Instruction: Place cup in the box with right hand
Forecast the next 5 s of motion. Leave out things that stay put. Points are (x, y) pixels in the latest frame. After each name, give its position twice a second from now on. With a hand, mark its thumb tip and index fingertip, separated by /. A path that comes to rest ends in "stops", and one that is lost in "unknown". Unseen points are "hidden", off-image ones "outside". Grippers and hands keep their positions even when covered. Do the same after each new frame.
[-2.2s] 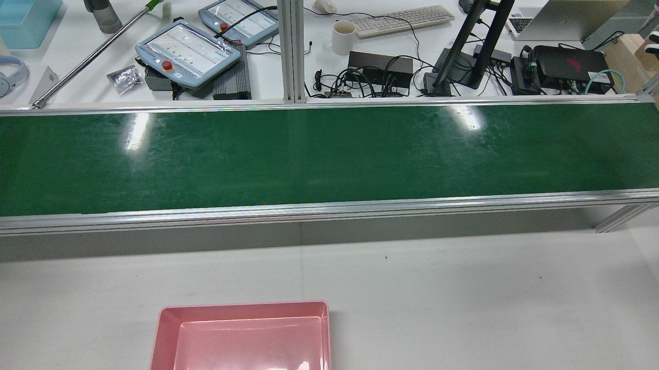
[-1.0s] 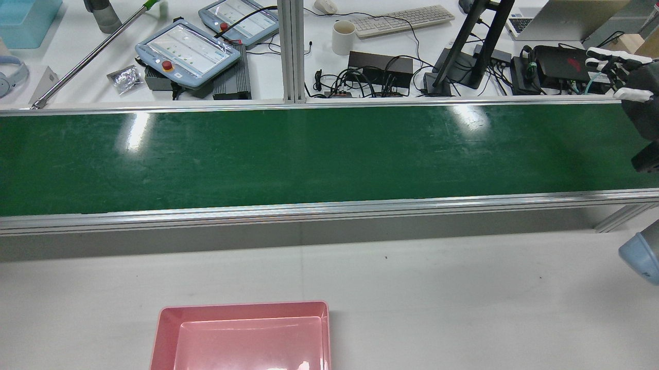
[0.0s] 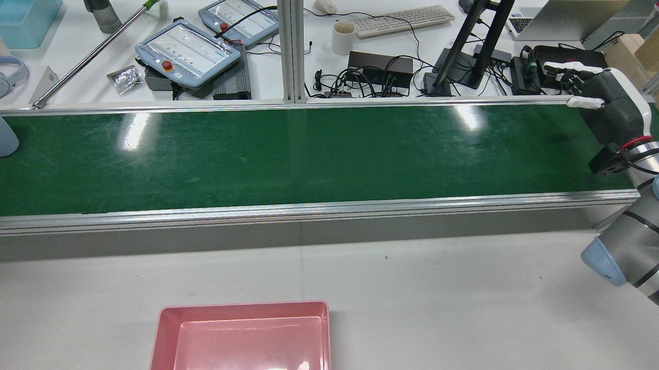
blue plastic cup: (2, 134) (16, 128) (40, 125) (66, 124) (93, 124) (119, 123) (146, 122) (174, 121) (201, 120) (229, 119) (258, 119)
right robot hand: (567, 102)/(544, 65) (575, 106)/(551, 64) (577, 106)/(554, 64) (577, 101)/(555, 61) (557, 103)/(539, 67) (542, 107)/(527, 70) (536, 113)/(521, 73) (532, 116)/(517, 76) (529, 118)/(514, 77) (521, 124)/(506, 84) (517, 127)/(502, 86)

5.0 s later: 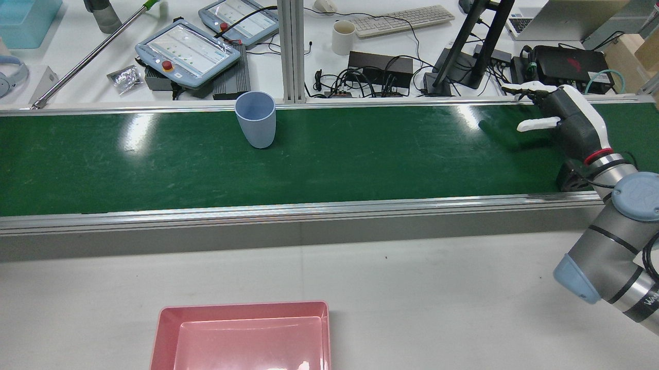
blue plastic cup: (256, 119) (284, 118) (311, 117) (337, 117) (363, 116) (388, 116) (412, 115) (438, 114) (462, 114) (483, 113) (499, 112)
right robot hand: (517, 127)/(501, 86) (521, 125)/(505, 84) (519, 124)/(502, 84) (517, 125)/(500, 84) (515, 126)/(499, 84) (512, 129)/(497, 86) (508, 132)/(493, 91) (506, 132)/(491, 91) (505, 129)/(490, 89) stops

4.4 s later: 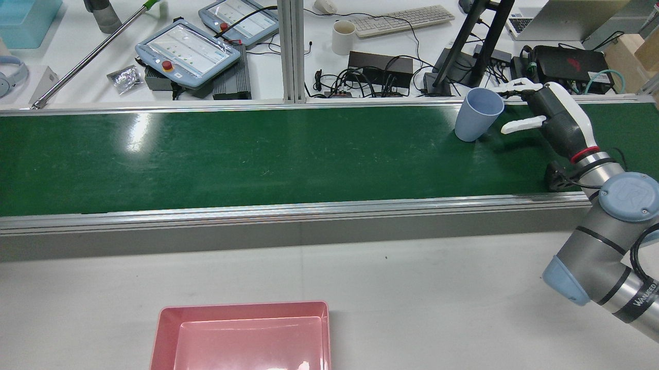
blue plastic cup: (479, 113) (495, 112) (510, 111) (518, 107) (466, 132) (370, 231) (308, 294) (284, 311) (287, 313) (270, 327) (237, 332)
right robot hand: (501, 129)/(487, 90) (503, 126)/(492, 90) (505, 122)/(496, 90) (504, 114)/(498, 84) (455, 153)/(437, 107) (363, 271)/(338, 209) (299, 338)/(280, 274) (284, 345)/(263, 284) (301, 334)/(267, 279) (348, 276)/(311, 241) (443, 190)/(411, 158)

